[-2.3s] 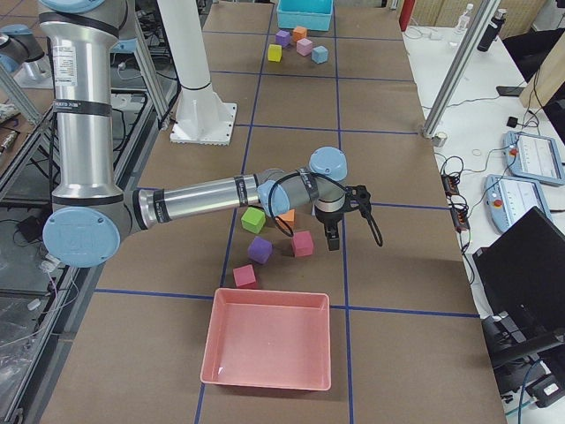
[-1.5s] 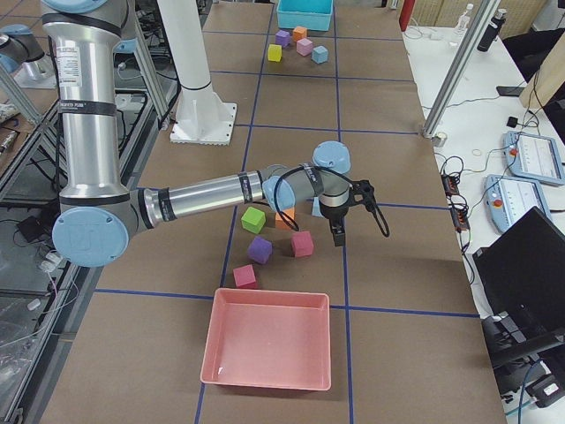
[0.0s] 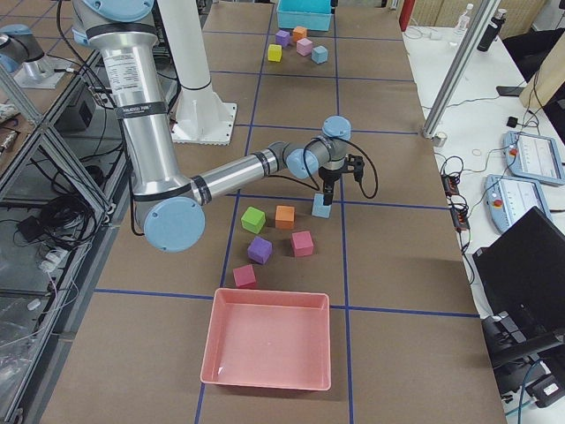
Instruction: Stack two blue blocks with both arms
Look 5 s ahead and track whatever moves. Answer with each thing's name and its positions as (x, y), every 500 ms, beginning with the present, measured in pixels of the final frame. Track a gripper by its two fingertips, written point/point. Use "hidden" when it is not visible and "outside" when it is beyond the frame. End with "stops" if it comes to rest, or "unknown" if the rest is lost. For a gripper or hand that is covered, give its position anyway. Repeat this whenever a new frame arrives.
robot's right gripper: (326, 184)/(326, 204) (325, 187)/(326, 206) (324, 189)/(326, 209) (325, 192)/(325, 211) (328, 189)/(328, 209) (330, 192)/(331, 212) (330, 192)/(330, 211) (329, 194)/(329, 212) (326, 197)/(325, 215) stops

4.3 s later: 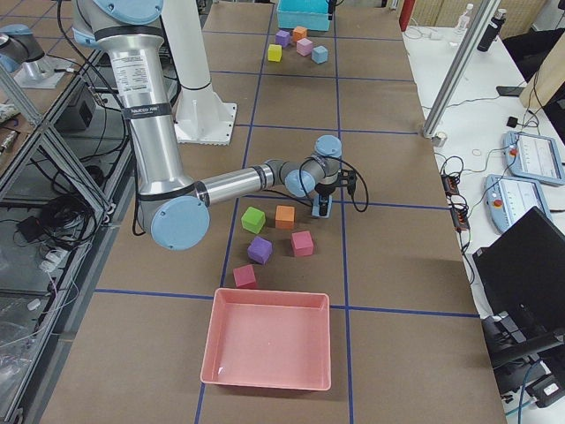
light blue block: (321, 206) (322, 203) (323, 198) (322, 175) (317, 144) (312, 122) (310, 113) (307, 112) (305, 110) stops
robot's left gripper: (333, 10)/(330, 18) (333, 10)/(330, 18) (332, 10)/(330, 18) (332, 16)/(331, 24) (330, 23)/(331, 32) (327, 30)/(332, 38) (324, 36)/(330, 44) (322, 39)/(328, 47) (321, 44)/(327, 52) (320, 46)/(326, 54) (317, 49)/(322, 57)
robot's right gripper: (323, 196)/(322, 214) (322, 196)/(321, 212) (324, 194)/(323, 205) (322, 169)/(322, 180) (317, 135)/(317, 145) (313, 118)/(312, 127) (312, 110)/(310, 119) (309, 109)/(307, 117) (306, 108)/(304, 116) stops

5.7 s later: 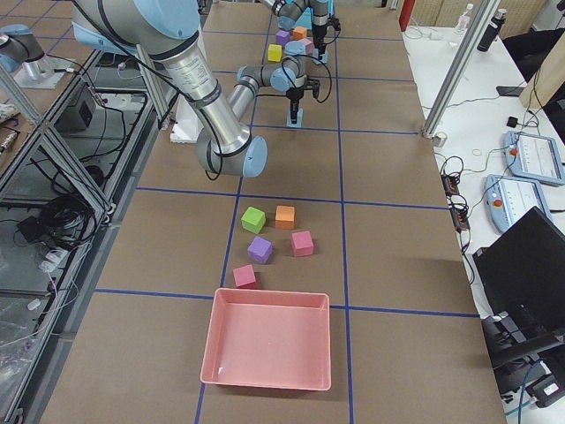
light blue block: (320, 55) (320, 54) (321, 53) hidden hidden hidden hidden (306, 89) hidden hidden hidden
robot's left gripper: (317, 53)/(320, 57) (318, 52)/(321, 57) (319, 51)/(322, 55) (322, 50)/(325, 54) (325, 60)/(327, 65) (320, 73)/(321, 79) (312, 83)/(312, 89) (308, 89)/(306, 96) (301, 95)/(299, 102) (301, 102)/(299, 109) (301, 104)/(298, 111)
robot's right gripper: (295, 115)/(294, 123) (295, 116)/(294, 124) (294, 115)/(294, 123) (300, 109)/(299, 122) (317, 116)/(315, 131) (329, 129)/(329, 145) (333, 137)/(335, 153) stops

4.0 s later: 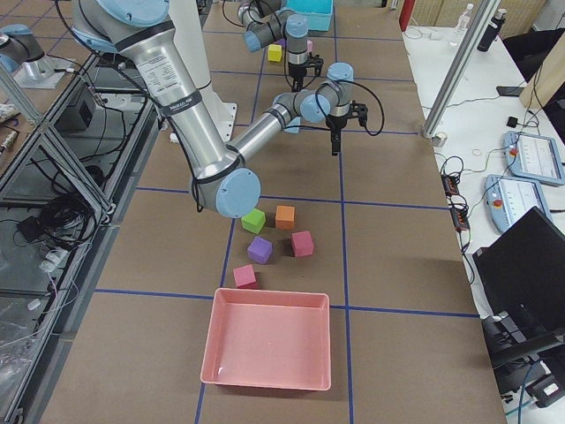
robot's left gripper: (300, 96)/(298, 103) (301, 102)/(299, 109) (300, 104)/(298, 111) (298, 105)/(295, 112) (296, 105)/(293, 113) (296, 102)/(292, 113) (302, 94)/(298, 104) (328, 65)/(324, 73) (348, 19)/(342, 26) outside outside
robot's right gripper: (333, 138)/(334, 154) (333, 138)/(334, 155) (332, 138)/(334, 155) (332, 138)/(333, 155) (332, 138)/(333, 155) (331, 138)/(333, 155) (331, 138)/(333, 154) (339, 146)/(343, 163) (353, 174)/(356, 195) (349, 207)/(351, 232) (332, 239)/(334, 267)

